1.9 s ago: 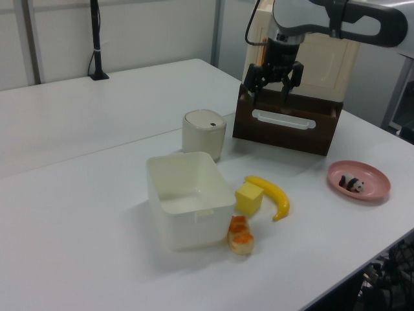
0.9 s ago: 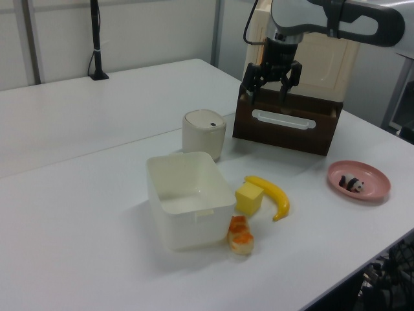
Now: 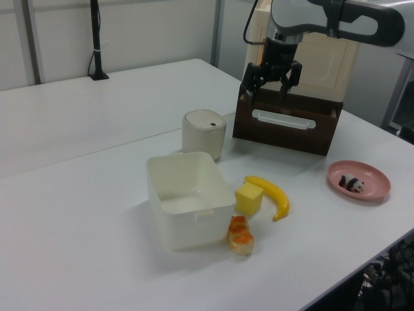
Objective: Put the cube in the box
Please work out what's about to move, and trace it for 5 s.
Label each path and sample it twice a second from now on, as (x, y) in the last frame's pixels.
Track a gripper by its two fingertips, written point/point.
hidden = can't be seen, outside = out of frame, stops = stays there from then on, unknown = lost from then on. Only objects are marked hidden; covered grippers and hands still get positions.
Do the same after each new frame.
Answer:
gripper: (280, 100)/(252, 103) (280, 100)/(252, 103) (280, 100)/(251, 103) (278, 103)/(250, 107) (273, 113)/(246, 117) (266, 128)/(241, 134) (265, 142)/(241, 149) (262, 152)/(240, 161) (260, 159)/(239, 168) (261, 164)/(241, 174) (261, 167)/(241, 177)

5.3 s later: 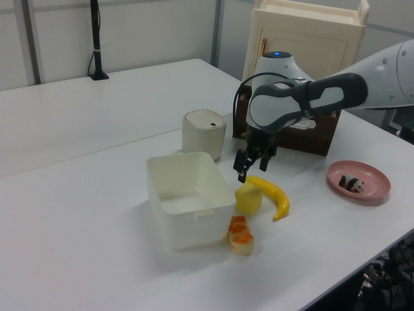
yellow cube: (248, 198) (248, 198) (248, 198) (248, 198) (249, 198) (250, 197) (248, 192) (247, 177) (246, 162) (239, 155) (222, 156)
gripper: (262, 170)/(242, 181) (263, 175)/(243, 186) (259, 180)/(240, 191) (260, 184)/(241, 196) (259, 188)/(242, 199) (256, 190)/(245, 198) (256, 185)/(244, 193) (254, 164)/(242, 170) (255, 157)/(242, 163) (249, 145)/(236, 150) (231, 149)/(216, 154)

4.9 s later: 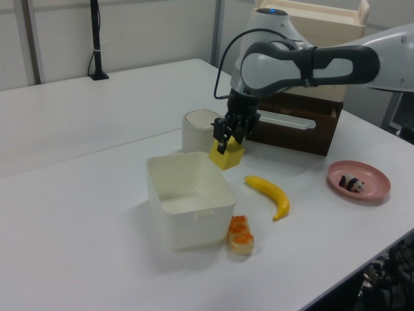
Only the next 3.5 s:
yellow cube: (226, 154) (206, 166) (184, 208) (184, 213) stops
gripper: (235, 147)/(221, 152) (216, 158)/(201, 164) (216, 159)/(192, 169) (224, 156)/(200, 166) (279, 99)/(251, 102) (287, 96)/(258, 97) stops

